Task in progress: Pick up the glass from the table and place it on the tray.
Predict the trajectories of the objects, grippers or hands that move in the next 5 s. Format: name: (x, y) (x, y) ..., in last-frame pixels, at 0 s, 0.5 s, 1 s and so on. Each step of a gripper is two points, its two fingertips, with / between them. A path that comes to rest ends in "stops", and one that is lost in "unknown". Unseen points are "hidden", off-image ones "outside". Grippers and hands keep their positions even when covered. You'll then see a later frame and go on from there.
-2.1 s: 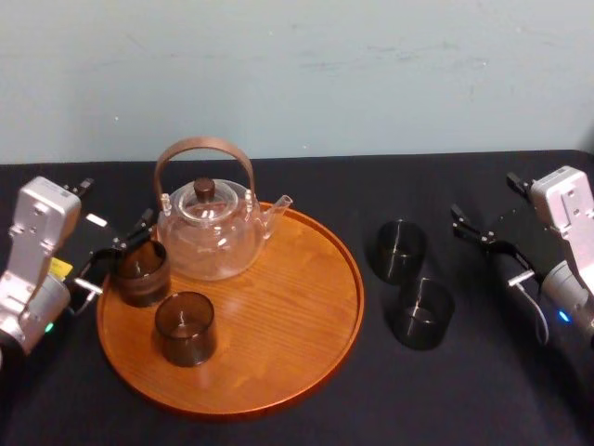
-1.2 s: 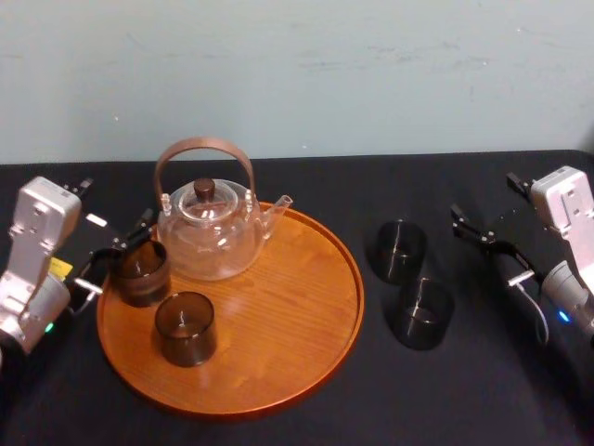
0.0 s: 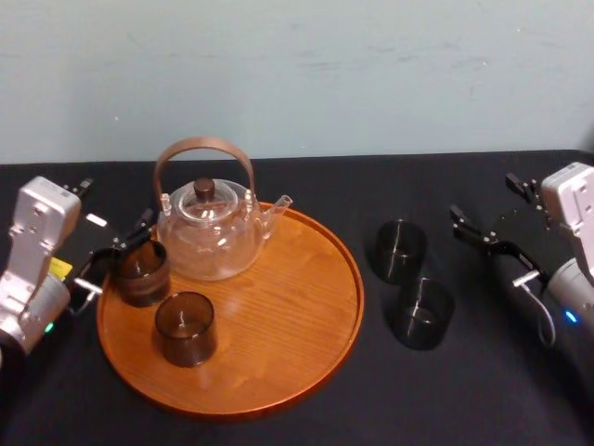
robot's right gripper: (456, 205)/(508, 178) (462, 220)/(512, 191) (463, 265)/(507, 231) (454, 310)/(491, 269) (441, 331)/(474, 288) (431, 326)/(465, 287) (423, 325)/(456, 288) (412, 320)/(444, 283) (407, 318)/(440, 282) stops

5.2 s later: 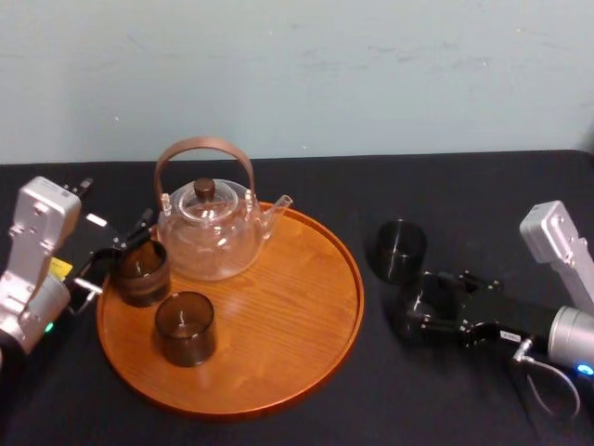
smoky glass cup: (425, 308) (384, 302) (343, 296) (308, 298) (282, 312) (282, 322) (284, 329) stops
robot's right gripper: (410, 311)/(439, 279) (396, 296)/(421, 260) (341, 293)/(361, 250) (288, 308)/(305, 262) (266, 321)/(283, 277) (269, 331)/(287, 289) (272, 338)/(290, 297) (272, 339)/(290, 298) (272, 343)/(292, 296) (274, 341)/(294, 294) (303, 338)/(323, 292)

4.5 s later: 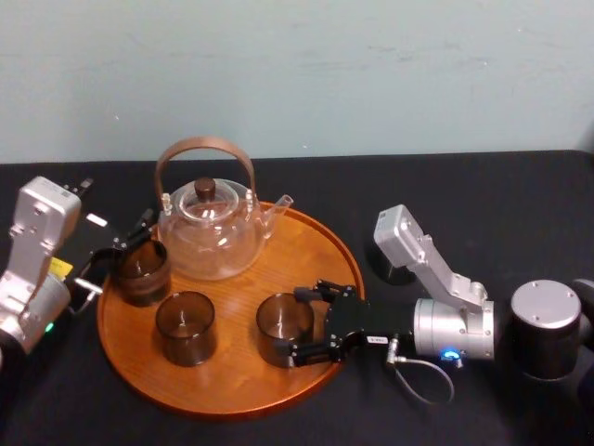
robot's right gripper: (274, 341)/(294, 294) (303, 338)/(323, 292) (349, 331)/(370, 284) (389, 277)/(423, 242) (418, 250)/(458, 225) (412, 263)/(450, 239) (399, 262)/(436, 239) (386, 255)/(423, 231) (381, 250)/(418, 226) stops

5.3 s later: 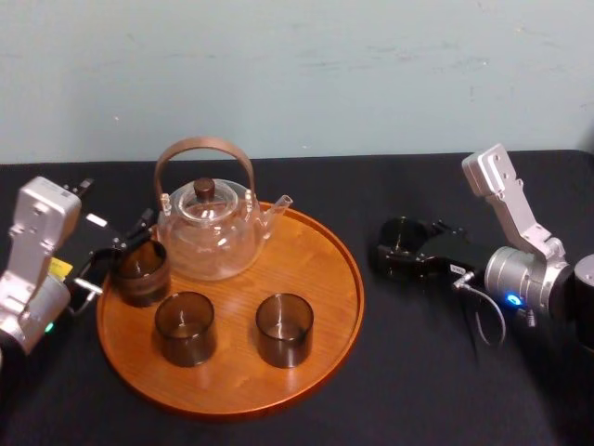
smoky glass cup: (403, 249) (402, 240) (390, 211) (360, 207) (329, 223) (316, 243) (313, 256) (314, 263) stops
robot's right gripper: (382, 247)/(416, 226) (381, 238)/(415, 217) (372, 206)/(406, 181) (340, 209)/(371, 178) (304, 230)/(332, 196) (294, 249)/(320, 216) (294, 261)/(319, 229) (294, 267)/(320, 235) stops

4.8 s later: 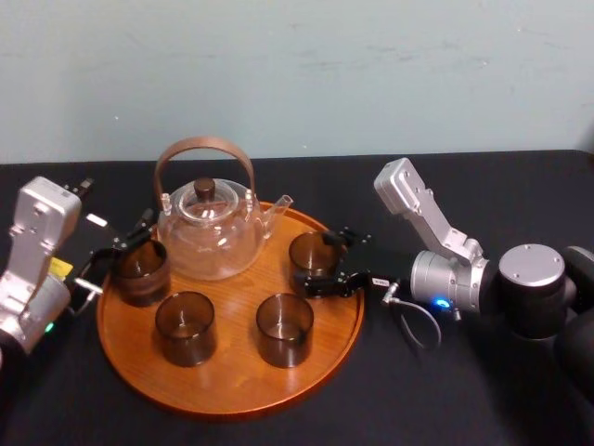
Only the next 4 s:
robot's right gripper: (294, 272)/(323, 236) (303, 272)/(331, 236) (333, 269)/(363, 234) (365, 257)/(398, 222) (398, 211)/(441, 184) (416, 210)/(462, 187) (415, 218)/(460, 198) stops

